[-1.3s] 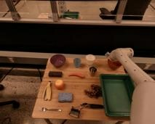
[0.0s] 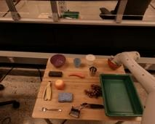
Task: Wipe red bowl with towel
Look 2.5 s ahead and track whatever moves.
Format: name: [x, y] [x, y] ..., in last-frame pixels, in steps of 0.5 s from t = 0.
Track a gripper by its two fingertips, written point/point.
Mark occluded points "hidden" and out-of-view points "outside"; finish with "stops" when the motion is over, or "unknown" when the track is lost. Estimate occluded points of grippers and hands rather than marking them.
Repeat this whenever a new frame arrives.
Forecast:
robot's right gripper: [112, 59]/[112, 58] [113, 58]/[114, 57] [113, 57]/[113, 57] [113, 59]/[115, 57] [108, 62]/[113, 52] [109, 62]/[116, 50]

